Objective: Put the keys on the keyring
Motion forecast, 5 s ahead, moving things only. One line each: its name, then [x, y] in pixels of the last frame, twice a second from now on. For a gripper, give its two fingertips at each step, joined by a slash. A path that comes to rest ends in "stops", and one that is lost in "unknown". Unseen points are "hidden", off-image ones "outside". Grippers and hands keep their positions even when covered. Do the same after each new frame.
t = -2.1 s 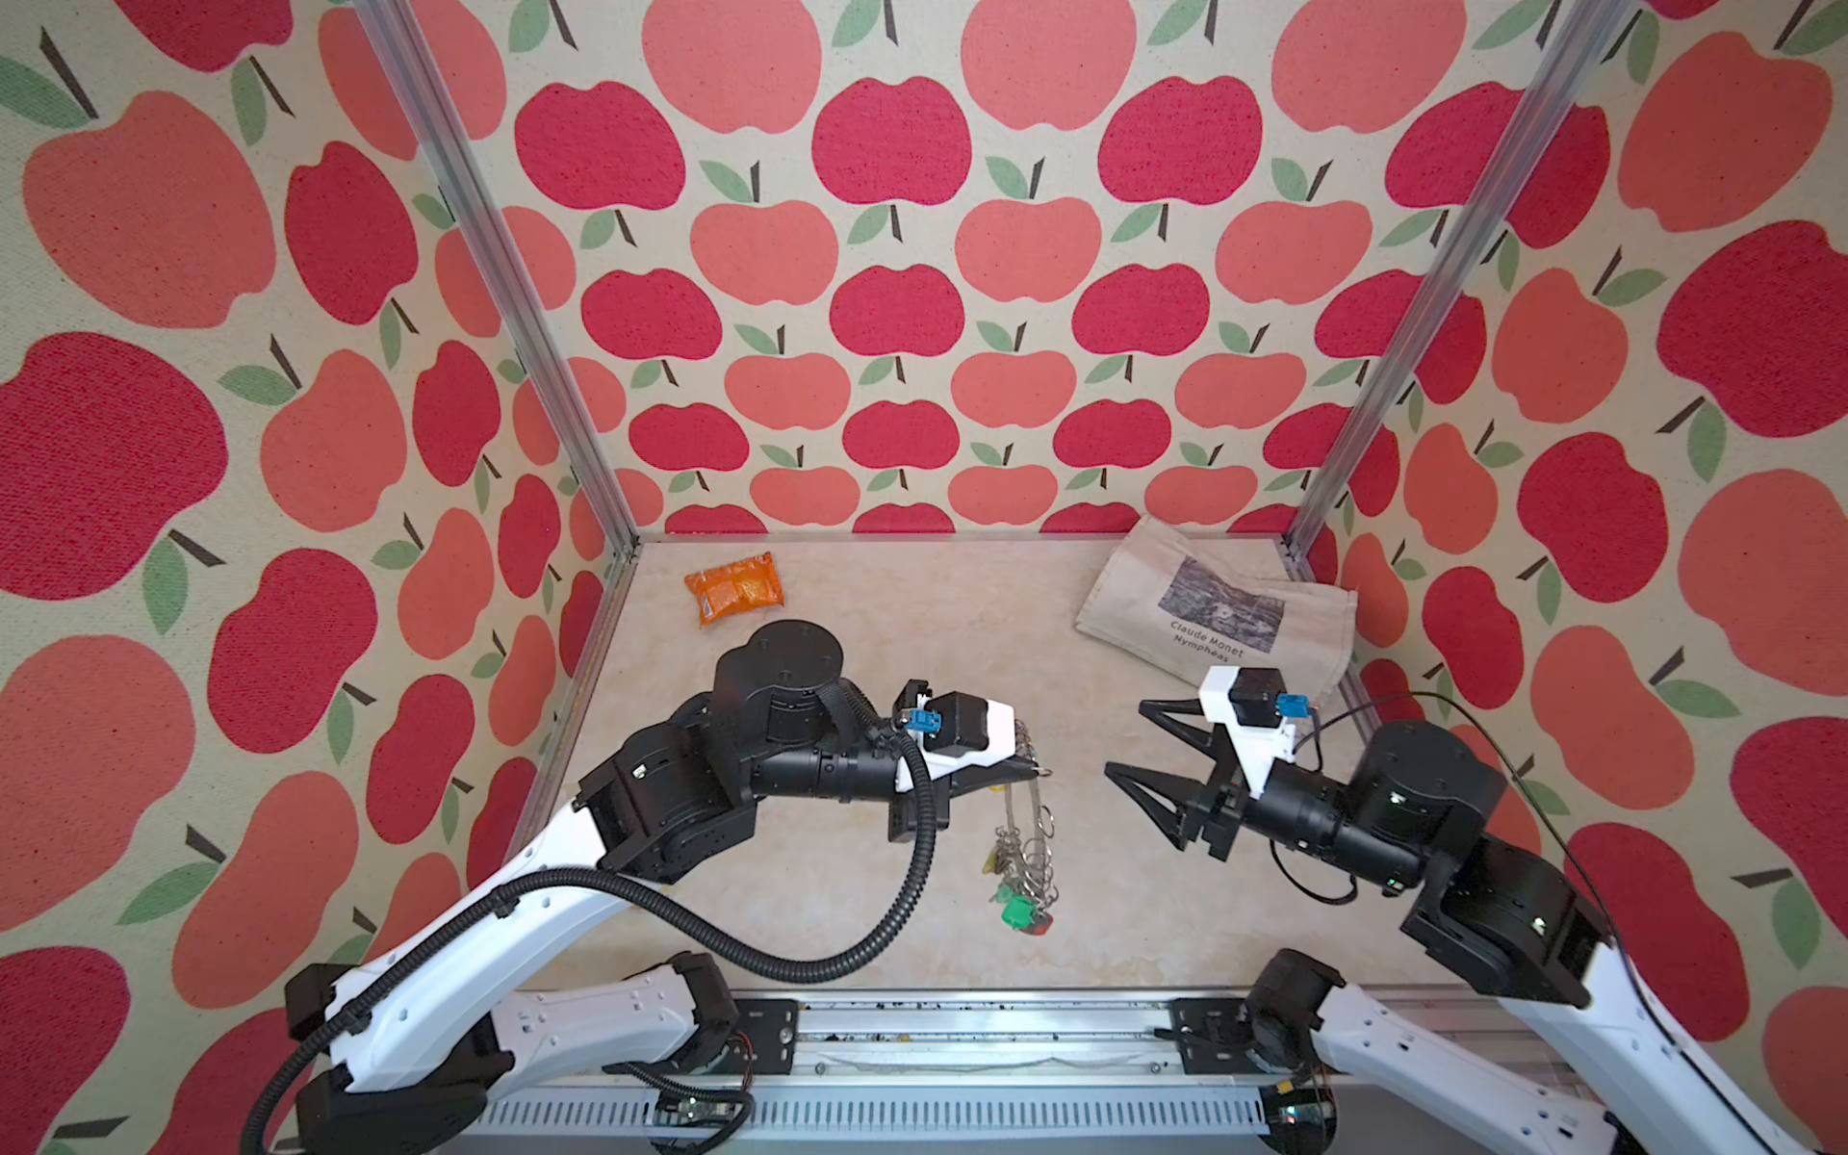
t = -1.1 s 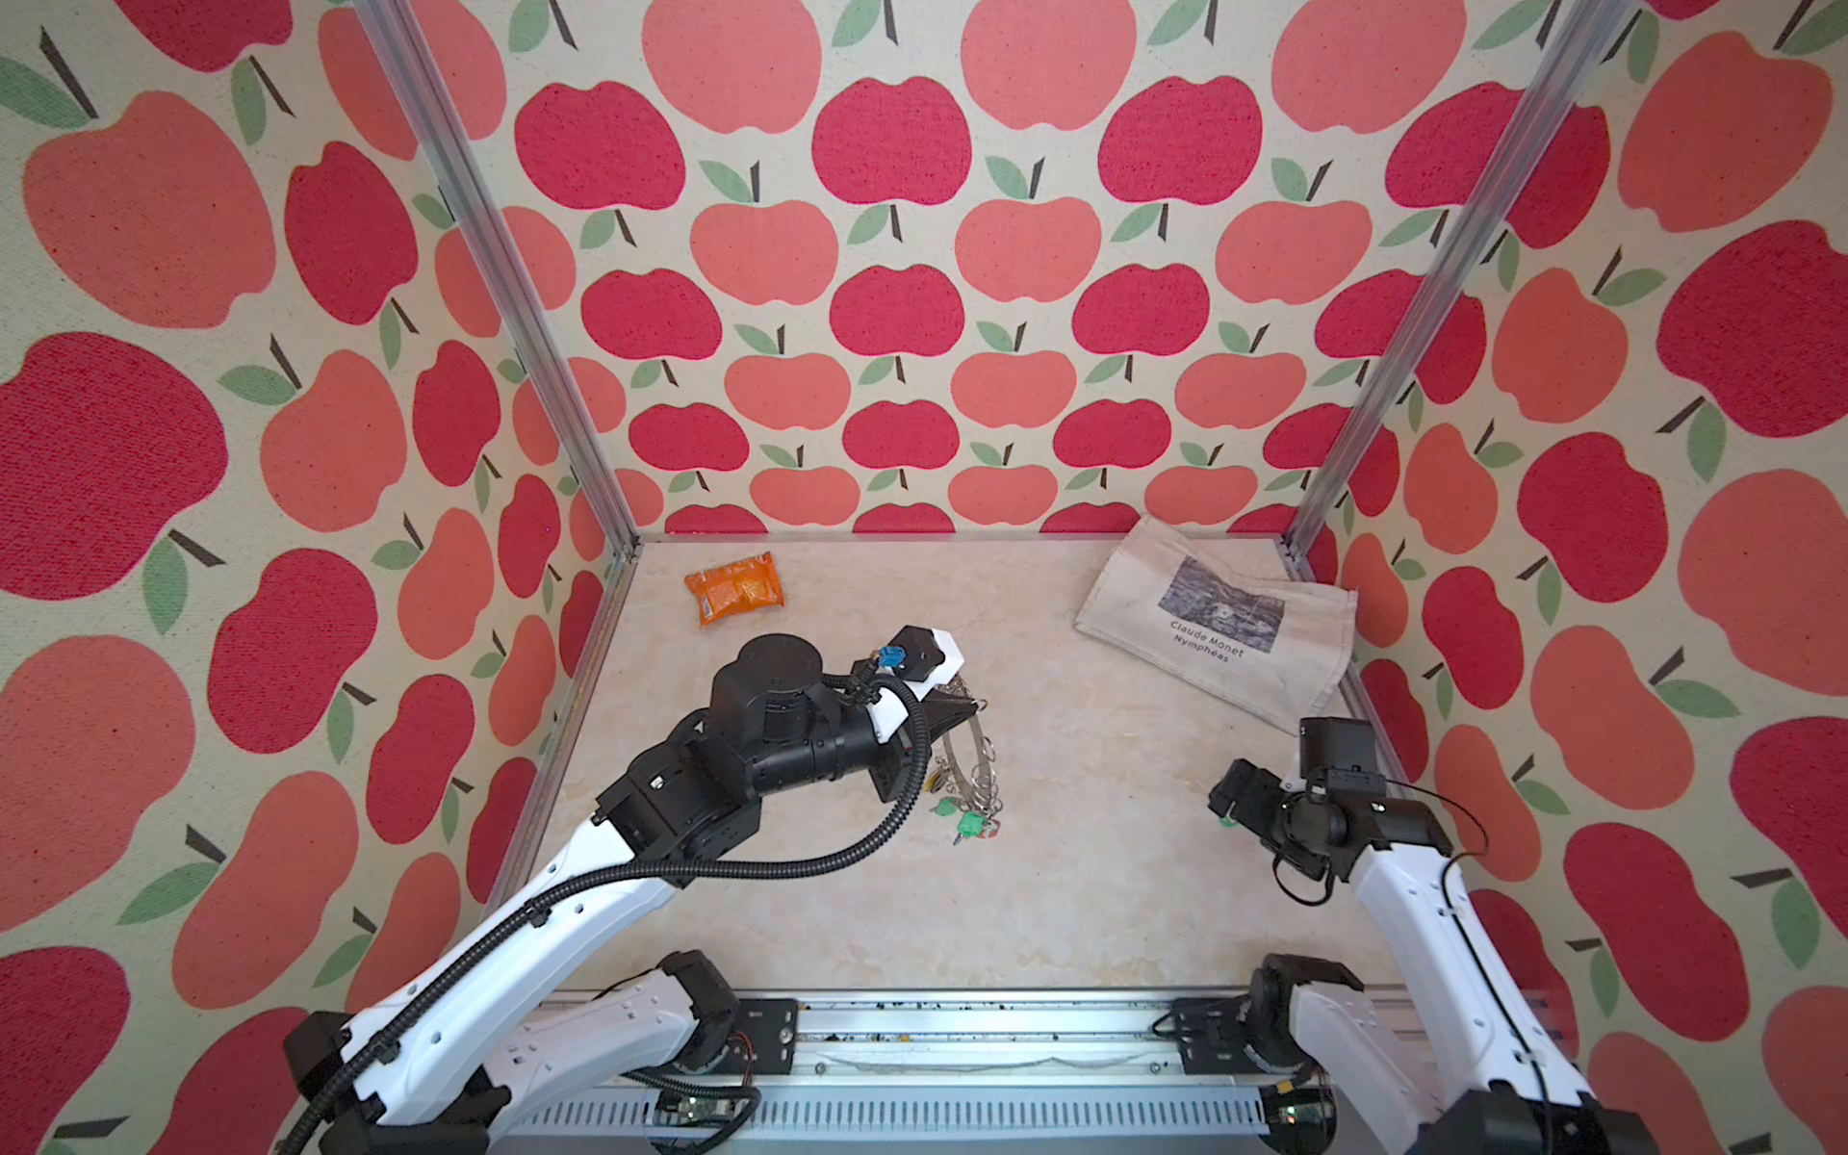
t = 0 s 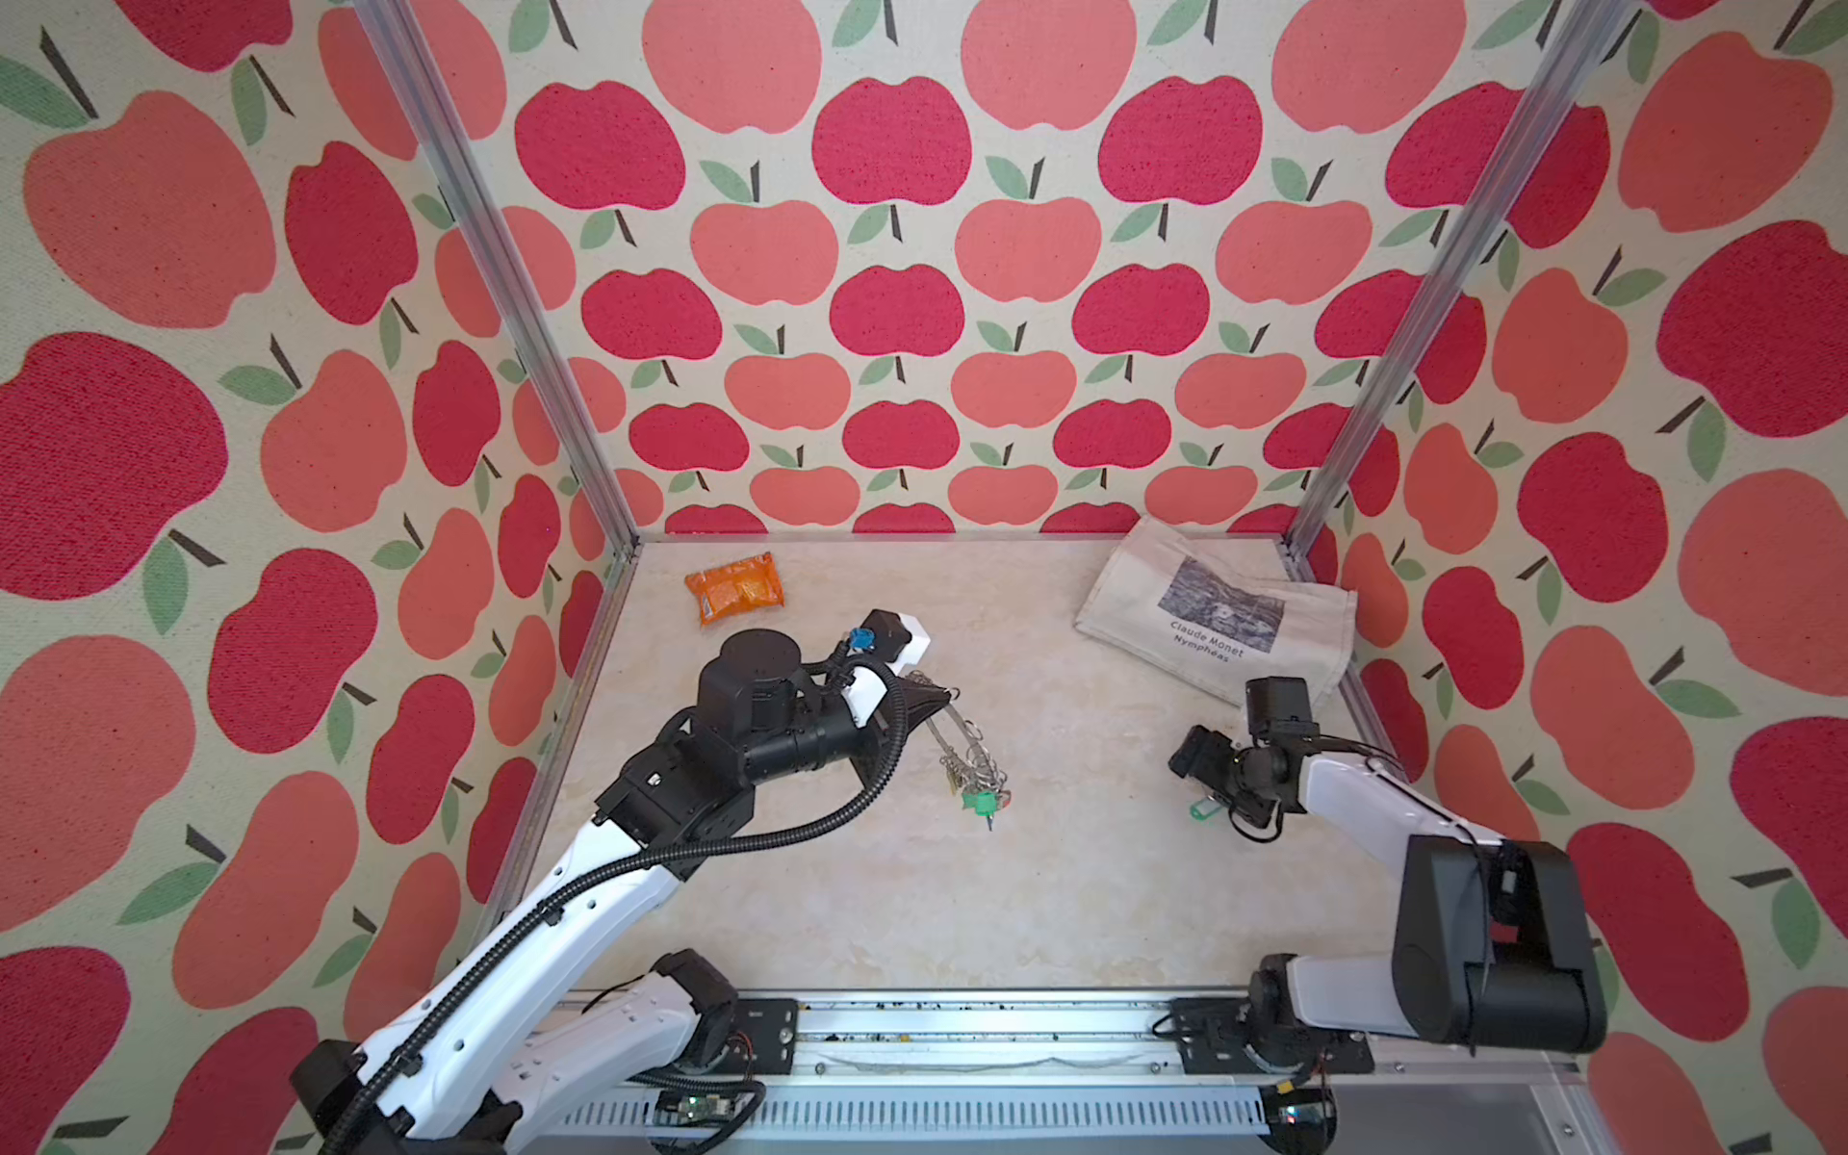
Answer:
large metal keyring with tagged keys: [964, 757] [947, 766] [947, 768] [948, 757] [944, 748] [933, 761] stops
key with green tag: [1207, 806] hidden [1120, 768] [1117, 768] [1112, 768] [1109, 765] [1044, 813] [986, 863] [998, 867] [1011, 841] [1012, 804]
left gripper: [950, 693]/[950, 702] [950, 696]/[950, 705] [950, 699]/[950, 707] [941, 692]/[941, 701] [936, 690]/[936, 699] [933, 687]/[933, 696] [924, 699]/[924, 708] [914, 710]/[914, 719] [911, 708]/[911, 717] [912, 703]/[912, 712] [910, 692]/[910, 701]
right gripper: [1178, 754]/[1172, 771] [1111, 754]/[1105, 774] [1135, 771]/[1129, 806] [1130, 764]/[1125, 800] [1121, 757]/[1118, 794] [1110, 751]/[1109, 791] [1044, 797]/[1047, 820] [986, 845]/[992, 851] [998, 849]/[1005, 855] [1011, 821]/[1020, 826] [1015, 782]/[1021, 788]

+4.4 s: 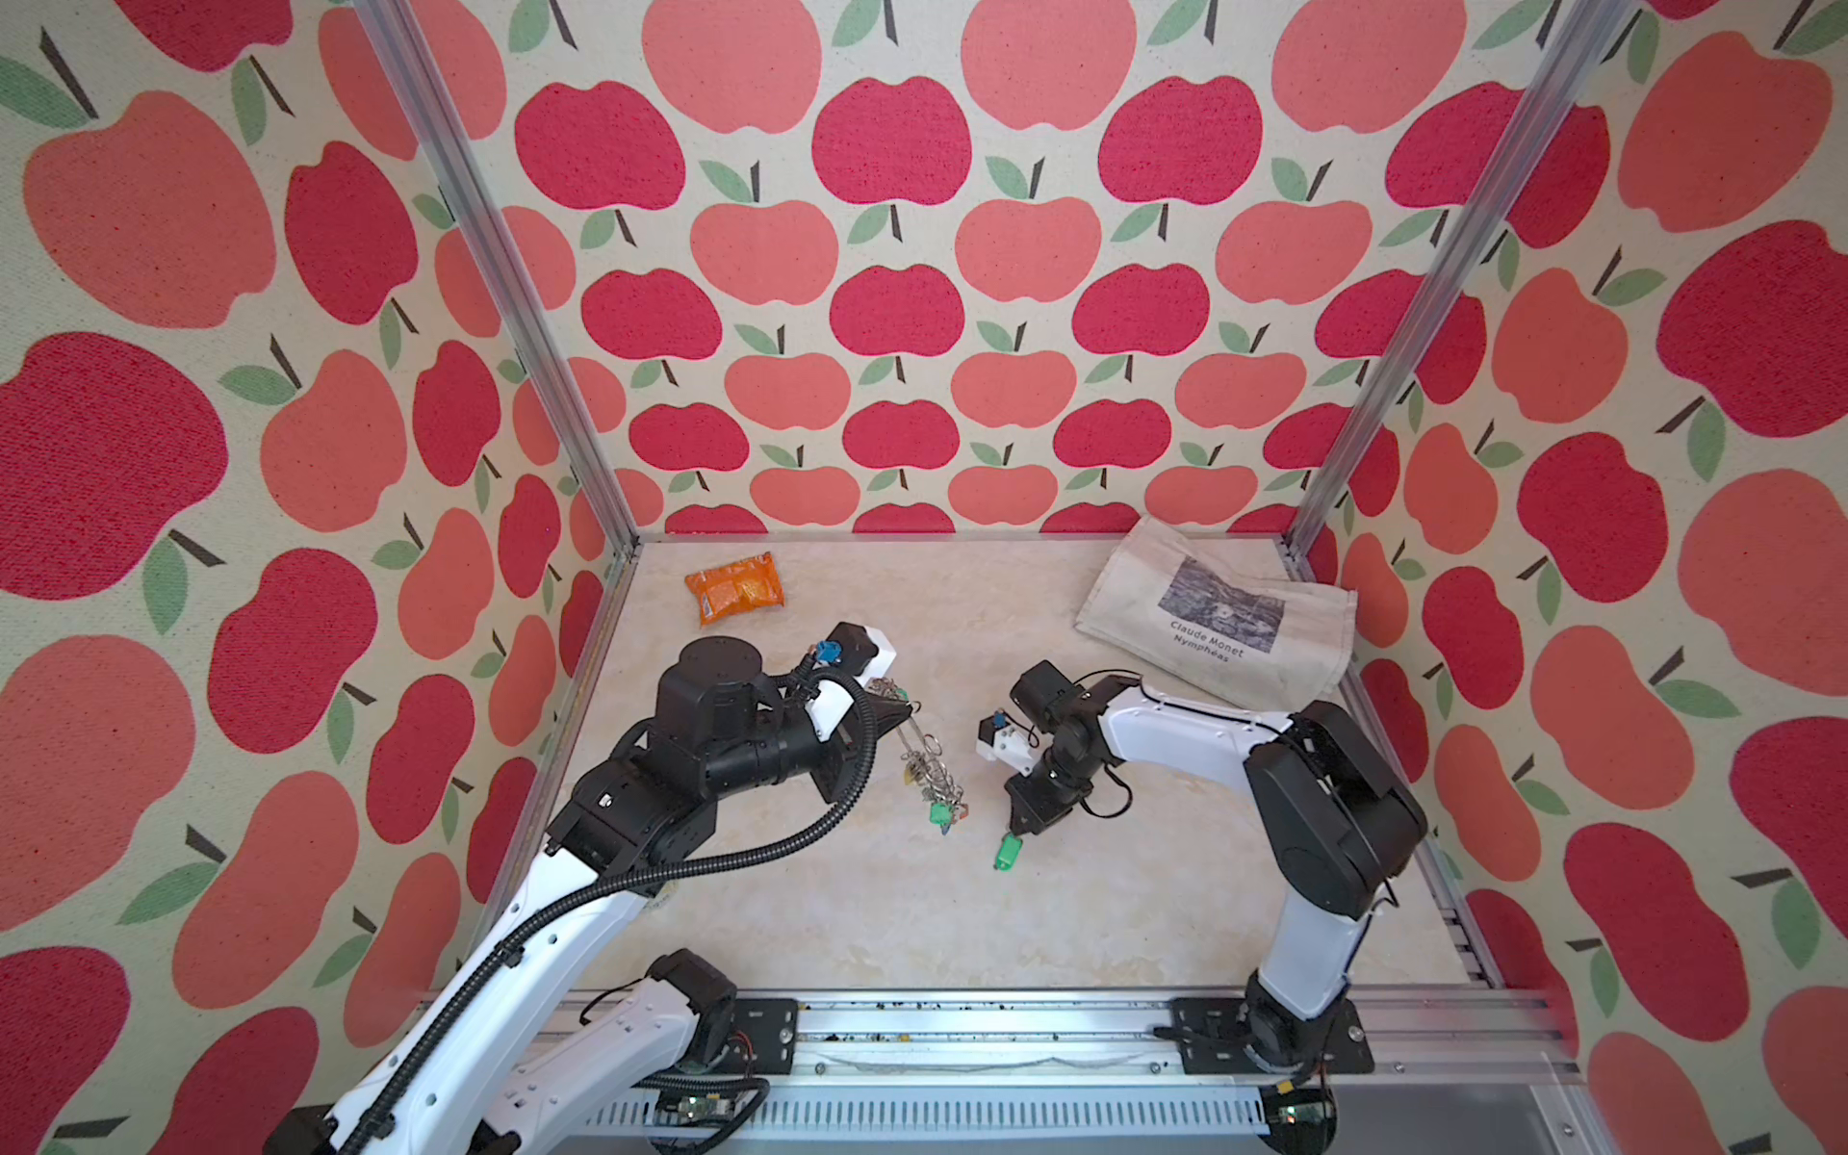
large metal keyring with tagged keys: [924, 759] [923, 759] [922, 759] [955, 750] [1000, 763] [984, 759] [992, 792] [941, 855] [937, 850] [934, 843] [943, 801]
key with green tag: [1011, 846] [1012, 809] [1013, 771] [1035, 727] [1047, 715] [1040, 725] [1033, 744] [1042, 768] [1029, 770] [1016, 771] [1004, 768]
left gripper: [913, 705]/[913, 713] [910, 694]/[910, 702] [908, 683]/[908, 692] [936, 669]/[936, 678] [983, 677]/[983, 686] [992, 699]/[992, 708] [987, 724]/[987, 732] [941, 777]/[941, 785] [940, 795]/[940, 796] [940, 806]/[940, 802] [952, 738]/[952, 747]
right gripper: [1011, 826]/[1019, 832] [1014, 787]/[1021, 793] [1018, 749]/[1022, 755] [1027, 704]/[1029, 710] [1048, 688]/[1048, 697] [1042, 706]/[1042, 714] [1033, 717]/[1033, 726] [1045, 751]/[1045, 759] [1030, 751]/[1030, 759] [1016, 751]/[1016, 759] [1004, 746]/[1004, 754]

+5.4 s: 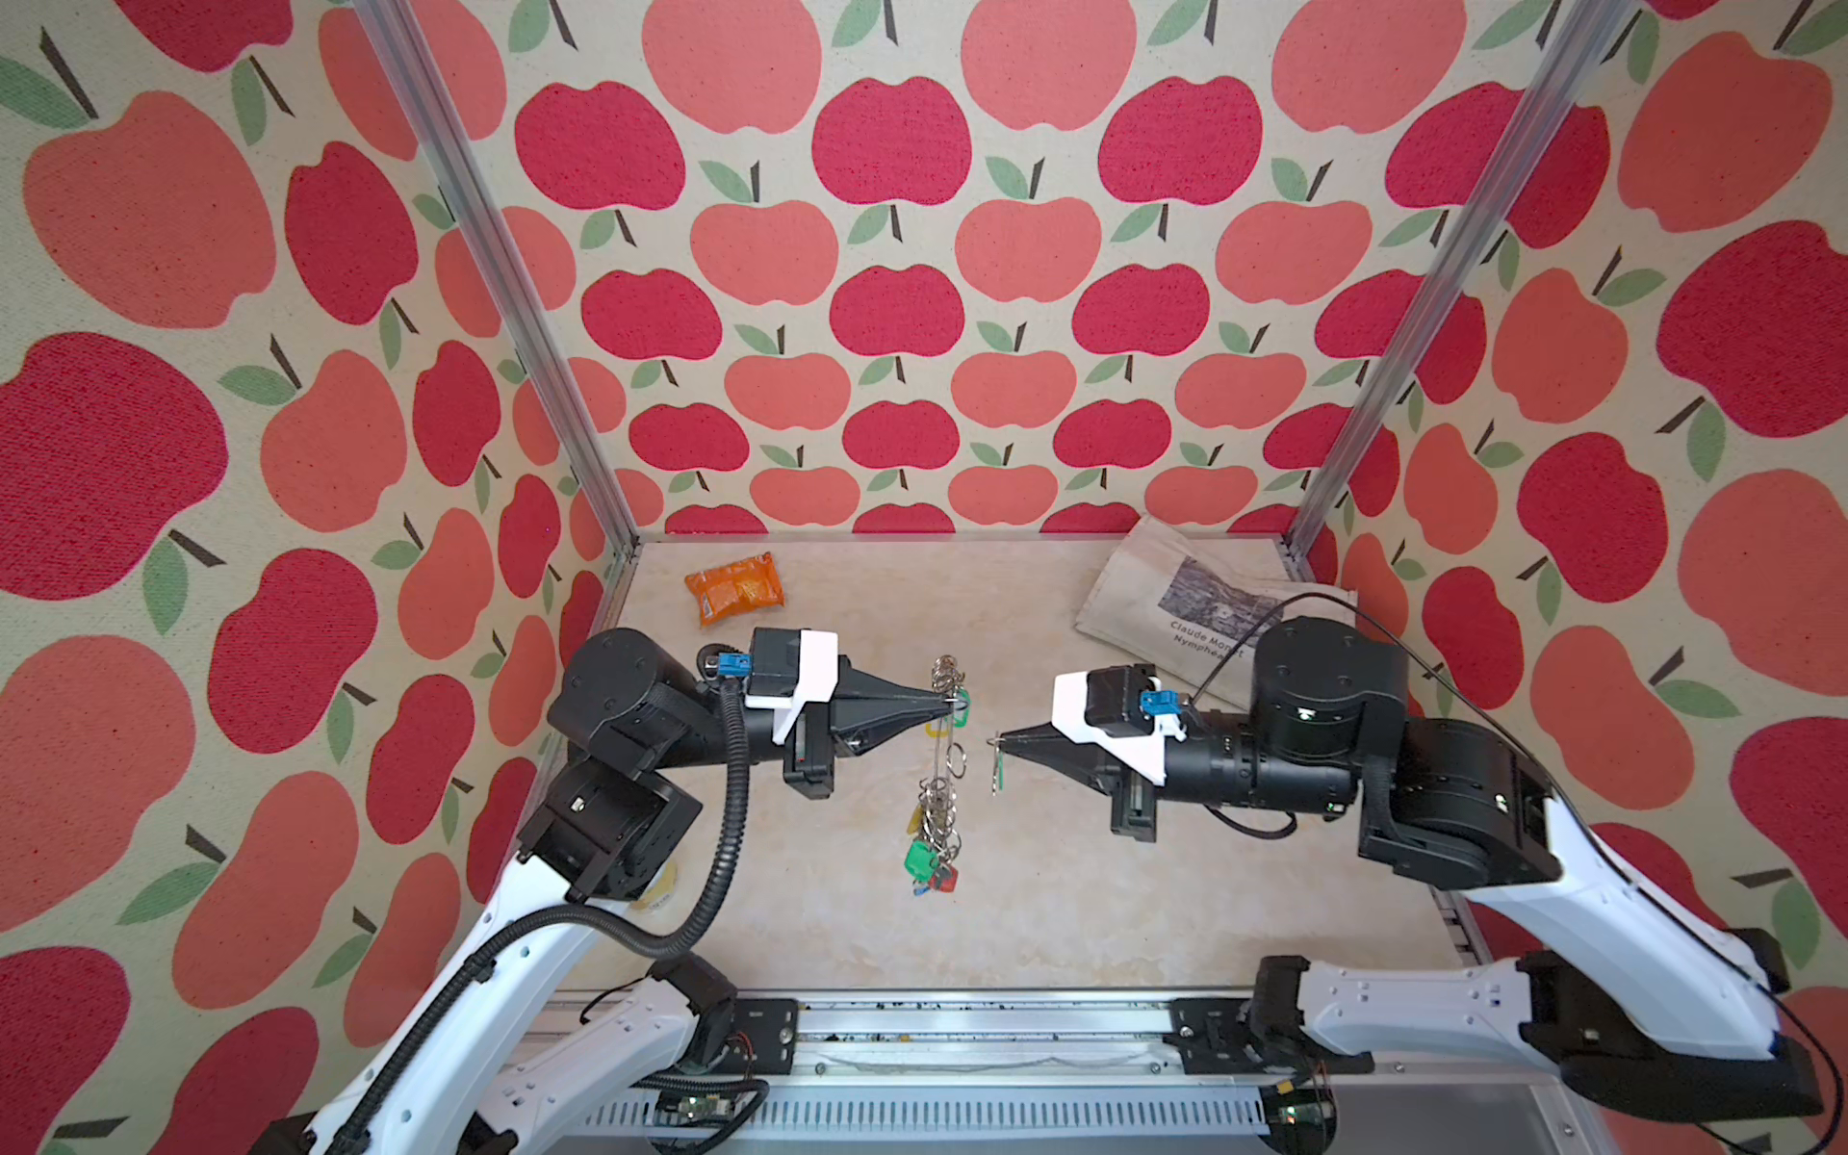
large metal keyring with tagged keys: [941, 777] [957, 734] [945, 757] [948, 759] stops
key with green tag: [996, 762] [994, 729] [995, 700] [989, 709] [981, 720] [977, 726] stops
right gripper: [996, 736]/[996, 745] [996, 705]/[996, 714] [995, 672]/[995, 681] [987, 689]/[987, 697] [980, 700]/[980, 708] stops

